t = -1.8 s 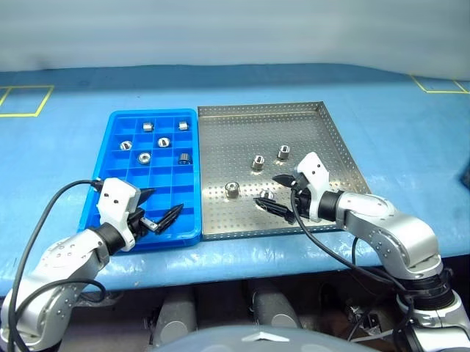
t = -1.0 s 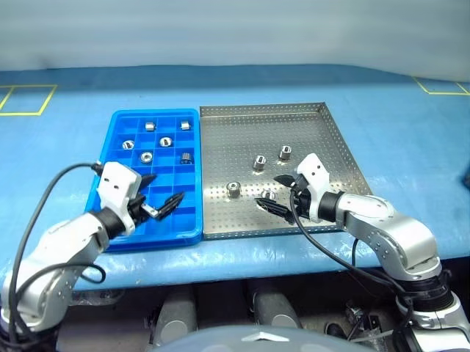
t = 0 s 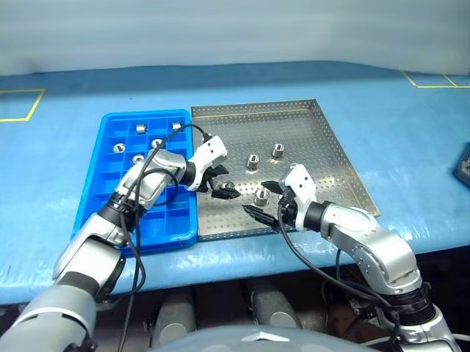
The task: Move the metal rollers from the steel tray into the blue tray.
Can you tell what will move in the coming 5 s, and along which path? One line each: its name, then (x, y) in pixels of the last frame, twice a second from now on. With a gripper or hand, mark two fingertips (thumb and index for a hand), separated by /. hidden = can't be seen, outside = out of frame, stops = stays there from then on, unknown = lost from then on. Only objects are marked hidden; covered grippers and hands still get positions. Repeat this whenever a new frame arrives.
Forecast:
metal roller: (228, 188) (222, 180) (179, 144) (134, 165) hidden (112, 181) (102, 187) (100, 189) (108, 184) (119, 177) (122, 176)
metal roller: (261, 197) (257, 196) (260, 197) hidden (267, 198) (263, 197) (252, 195) (230, 178) (202, 150) (152, 172) (135, 195)
metal roller: (253, 162) (249, 161) (252, 162) (260, 163) (260, 163) (254, 162) (242, 160) (240, 160) (247, 161) (258, 163) (260, 163)
metal roller: (278, 151) (273, 150) (277, 151) (285, 153) (285, 153) (279, 151) (267, 149) (265, 148) (272, 149) (283, 152) (286, 153)
metal roller: (295, 171) (290, 169) (294, 170) (301, 173) (302, 173) (296, 171) (283, 167) (282, 167) (289, 169) (299, 172) (302, 173)
metal roller: hidden hidden (306, 197) (312, 200) (312, 200) hidden (289, 191) hidden hidden (310, 199) (312, 199)
left gripper: (229, 172)/(242, 194) (228, 174)/(234, 187) (176, 138)/(191, 141) (127, 159)/(142, 158) (128, 139)/(158, 139) (192, 137)/(219, 151) (242, 168)/(257, 190) (229, 167)/(244, 185) (197, 142)/(214, 150) (142, 166)/(163, 167) (119, 187)/(148, 187)
right gripper: (242, 206)/(261, 183) (240, 205)/(259, 182) (229, 204)/(248, 180) (221, 208)/(239, 181) (224, 207)/(242, 180) (244, 206)/(263, 182) (259, 207)/(280, 185) (253, 205)/(275, 184) (241, 202)/(261, 179) (234, 203)/(253, 180) (232, 206)/(250, 182)
human hand: outside outside outside outside outside outside (323, 178)/(307, 167) (358, 210)/(345, 201) (415, 263)/(408, 257) (438, 303)/(433, 296) (437, 316)/(435, 307)

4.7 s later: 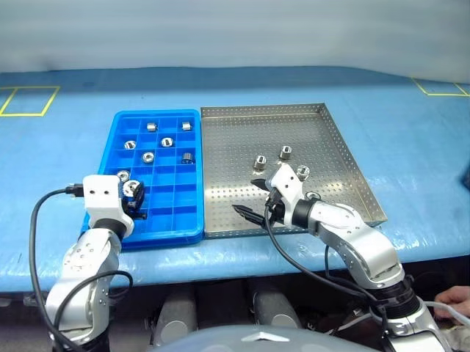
metal roller: (123, 176) (122, 176) (116, 178) (105, 186) (95, 191) (94, 191) (94, 191) (91, 193) (95, 192) (111, 183) (127, 175)
metal roller: (131, 188) (138, 200) hidden (124, 208) (115, 213) (114, 213) (114, 213) (111, 215) (114, 213) (128, 205) (142, 197)
metal roller: (260, 163) (260, 163) (256, 162) (247, 161) (261, 169) (250, 188) (249, 188) (246, 188) (222, 190) (169, 200) (116, 211)
metal roller: (286, 153) (286, 153) (281, 151) (271, 148) (261, 147) (261, 147) (261, 147) (258, 147) (261, 148) (275, 151) (290, 154)
metal roller: (302, 173) (302, 173) (298, 171) (287, 169) hidden (278, 166) (278, 166) (275, 165) (278, 166) (292, 171) (306, 175)
metal roller: (312, 199) (312, 199) (309, 198) hidden (290, 191) (289, 191) (289, 191) hidden hidden hidden (319, 202)
left gripper: (120, 183)/(142, 182) (117, 189)/(152, 190) (168, 146)/(203, 154) (213, 149)/(241, 158) (220, 153)/(245, 164) (220, 153)/(245, 164) (238, 155)/(257, 176) (244, 172)/(255, 190) (220, 183)/(231, 195) (164, 195)/(179, 200) (108, 207)/(128, 205)
right gripper: (232, 205)/(250, 181) (231, 206)/(250, 183) (240, 203)/(261, 181) (246, 203)/(268, 183) (248, 204)/(270, 183) (248, 203)/(269, 183) (248, 204)/(269, 183) (248, 204)/(270, 184) (240, 206)/(261, 184) (221, 210)/(238, 184) (201, 213)/(215, 183)
human hand: (438, 313)/(436, 304) (436, 318)/(434, 309) (413, 267)/(410, 256) (267, 156)/(259, 142) (259, 181)/(252, 161) (311, 173)/(301, 164) (417, 246)/(411, 241) (435, 265)/(429, 264) (434, 275)/(428, 273) (442, 297)/(437, 292) (450, 318)/(446, 311)

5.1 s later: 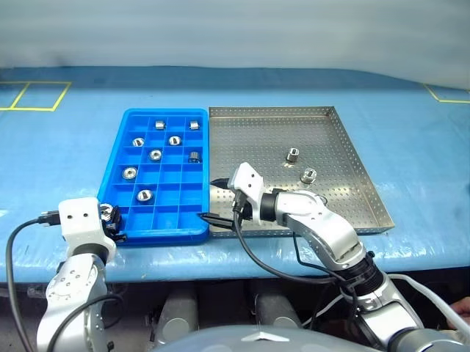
metal roller: (130, 173) (125, 175) (115, 179) (113, 180) (113, 180) (113, 180) (115, 180) (118, 179) (120, 178) (122, 177) (130, 173)
metal roller: (145, 196) (140, 201) (131, 206) (130, 207) (130, 207) (130, 207) (131, 206) (133, 205) (134, 205) hidden hidden
metal roller: (105, 213) (114, 223) (105, 229) (104, 230) (104, 230) (104, 230) (105, 229) (107, 228) (109, 227) (111, 225) (118, 220)
metal roller: (293, 155) (292, 155) hidden hidden (256, 128) (228, 160) (230, 160) (233, 159) (224, 154) (201, 143) (181, 147)
metal roller: (308, 176) (305, 174) (297, 172) (296, 171) (296, 171) (296, 171) (297, 171) (300, 172) (302, 173) (304, 173) (311, 177)
metal roller: (319, 202) (315, 201) (308, 198) (307, 197) (307, 197) (307, 197) (308, 198) (310, 198) (312, 199) (313, 200) (320, 204)
left gripper: (96, 209)/(117, 206) (120, 190)/(156, 193) (177, 164)/(211, 176) (193, 177)/(225, 191) (195, 177)/(228, 192) (196, 177)/(228, 192) (191, 179)/(224, 194) (183, 182)/(217, 196) (178, 183)/(211, 197) (167, 184)/(202, 195) (148, 187)/(185, 196)
right gripper: (198, 214)/(210, 183) (213, 195)/(234, 176) (245, 147)/(286, 153) (262, 150)/(300, 152) (261, 148)/(297, 153) (261, 148)/(297, 153) (241, 142)/(277, 144) (218, 143)/(255, 142) (213, 152)/(244, 148) (193, 147)/(212, 138) (175, 154)/(187, 141)
human hand: (452, 323)/(448, 315) (450, 308)/(444, 300) (449, 275)/(437, 268) (292, 147)/(280, 138) (256, 133)/(249, 123) (234, 166)/(220, 152) (274, 73)/(261, 82) outside outside outside outside

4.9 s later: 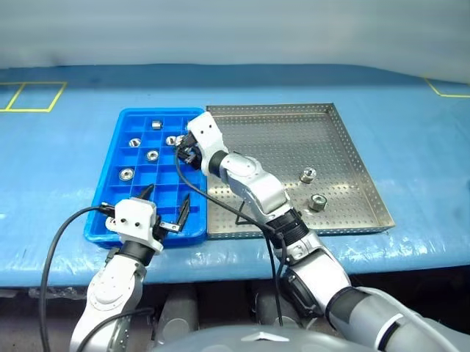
metal roller: (126, 175) (141, 168) (144, 167) (133, 172) (124, 176) (114, 181) (114, 181) (122, 177) (130, 173) stops
metal roller: hidden (153, 195) (155, 194) (147, 198) (139, 203) (130, 207) (130, 207) (137, 203) (144, 200) stops
metal roller: (115, 222) (128, 214) (130, 213) (121, 219) (113, 225) (105, 231) (104, 231) (111, 226) (118, 220) stops
metal roller: (181, 142) (179, 165) (182, 175) (172, 177) (164, 180) (155, 184) (154, 184) (162, 181) (169, 179) (174, 177) (173, 178)
metal roller: (308, 175) (321, 181) (324, 182) (315, 178) (305, 174) (295, 171) (275, 171) (233, 174) (192, 177) (191, 191) (193, 196)
metal roller: (317, 202) (330, 209) (333, 211) (326, 207) hidden hidden hidden hidden (323, 205) (326, 207) (329, 208)
left gripper: (154, 184)/(189, 194) (133, 196)/(174, 201) (145, 188)/(184, 195) (176, 177)/(210, 190) (187, 180)/(219, 196) (197, 183)/(228, 202) (195, 187)/(226, 206) (179, 193)/(212, 210) (163, 200)/(198, 214) (165, 200)/(200, 213) (175, 195)/(209, 211)
right gripper: (176, 149)/(187, 136) (172, 170)/(186, 156) (179, 163)/(206, 144) (225, 130)/(263, 124) (247, 144)/(284, 142) (270, 159)/(306, 159) (266, 169)/(285, 165) (226, 176)/(242, 168) (187, 183)/(199, 170) (183, 197)/(198, 180) (210, 186)/(233, 164)

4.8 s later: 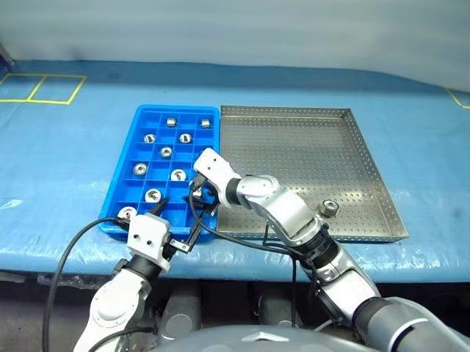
metal roller: (140, 169) (124, 176) (107, 186) (94, 192) (92, 193) (98, 189) (105, 186) (108, 184) (111, 183) (113, 181) (129, 174)
metal roller: (153, 196) (139, 203) (124, 212) (113, 218) (111, 219) (117, 216) (123, 212) (125, 210) (127, 209) (130, 208) (143, 201)
metal roller: (127, 215) (113, 225) (99, 237) (88, 245) (86, 246) (92, 242) (97, 237) (100, 235) (102, 233) (104, 231) (117, 221)
metal roller: (178, 176) (164, 180) (149, 187) (138, 191) (135, 192) (141, 190) (147, 187) (149, 186) (152, 185) (154, 184) (168, 179)
metal roller: (198, 194) (185, 199) (171, 203) (161, 206) (159, 207) (164, 204) (170, 203) (172, 202) (174, 201) (176, 200) (189, 197)
metal roller: (329, 208) hidden hidden (292, 190) (296, 187) (299, 179) (308, 178) (309, 179) (284, 172) (251, 163) (190, 166)
left gripper: (167, 198)/(203, 213) (187, 190)/(219, 208) (202, 189)/(231, 210) (211, 188)/(239, 211) (207, 192)/(235, 214) (203, 193)/(231, 214) (201, 193)/(229, 214) (200, 194)/(229, 214) (191, 195)/(221, 213) (181, 195)/(212, 211) (150, 205)/(186, 216)
right gripper: (184, 199)/(206, 177) (249, 166)/(274, 145) (271, 182)/(294, 164) (283, 193)/(302, 176) (286, 196)/(297, 177) (278, 178)/(300, 160) (284, 172)/(313, 160) (290, 176)/(318, 167) (268, 171)/(290, 161) (240, 164)/(255, 152) (181, 174)/(195, 158)

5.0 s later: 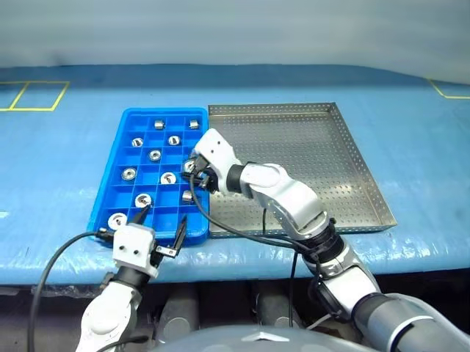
metal roller: (129, 174) (145, 168) stops
metal roller: (143, 201) (157, 196) (159, 196) (159, 196) (159, 196) hidden hidden hidden (305, 191) (269, 189) (269, 189)
metal roller: (117, 221) (130, 215) stops
metal roller: (168, 179) (182, 176) (184, 176) (184, 176) (181, 174) hidden hidden hidden hidden (397, 229) (354, 210)
metal roller: (190, 166) (180, 207) (179, 219) stops
left gripper: (150, 205)/(186, 216) (135, 225)/(174, 230) (136, 223)/(175, 229) (138, 220)/(177, 227) (139, 219)/(177, 226) (140, 218)/(178, 226) stops
right gripper: (181, 174)/(195, 158) (169, 213)/(184, 197) (169, 222)/(185, 197) (171, 222)/(187, 192) (172, 221)/(187, 192) stops
human hand: outside (436, 324)/(422, 309) (285, 204)/(278, 193) (193, 164)/(191, 153) (177, 175)/(176, 163) outside outside outside (303, 187)/(303, 180) (375, 231)/(358, 209) outside

